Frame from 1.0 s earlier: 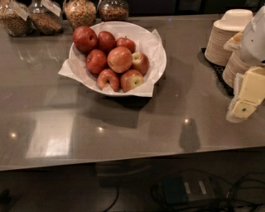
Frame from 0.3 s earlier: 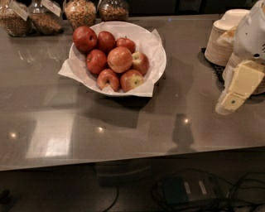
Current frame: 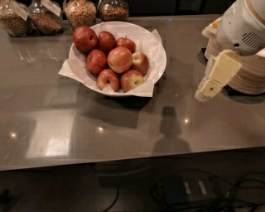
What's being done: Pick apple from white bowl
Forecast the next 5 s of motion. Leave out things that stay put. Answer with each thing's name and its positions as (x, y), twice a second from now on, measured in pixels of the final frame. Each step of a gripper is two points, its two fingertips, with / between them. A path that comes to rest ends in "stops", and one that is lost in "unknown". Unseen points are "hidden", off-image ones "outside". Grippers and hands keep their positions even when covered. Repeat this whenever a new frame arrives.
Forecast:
robot gripper with yellow fingers: (200, 98)/(204, 34) (171, 81)/(186, 27) (153, 72)/(173, 25) (140, 66)/(163, 25) (127, 60)/(153, 25) (117, 64)/(145, 30) (112, 68)/(137, 37) (110, 69)/(132, 42) (108, 70)/(130, 43) (110, 69)/(130, 44) (111, 70)/(129, 46)

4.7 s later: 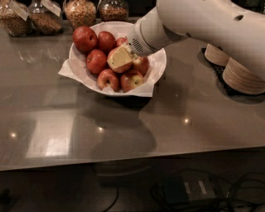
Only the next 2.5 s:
red-yellow apple: (120, 60) (120, 60) (120, 60) (120, 56) (121, 52) (122, 49)
robot gripper with yellow fingers: (111, 68)/(130, 44) (111, 70)/(129, 47) (112, 72)/(128, 50) (112, 69)/(129, 47) (112, 66)/(130, 43) (113, 64)/(130, 41)

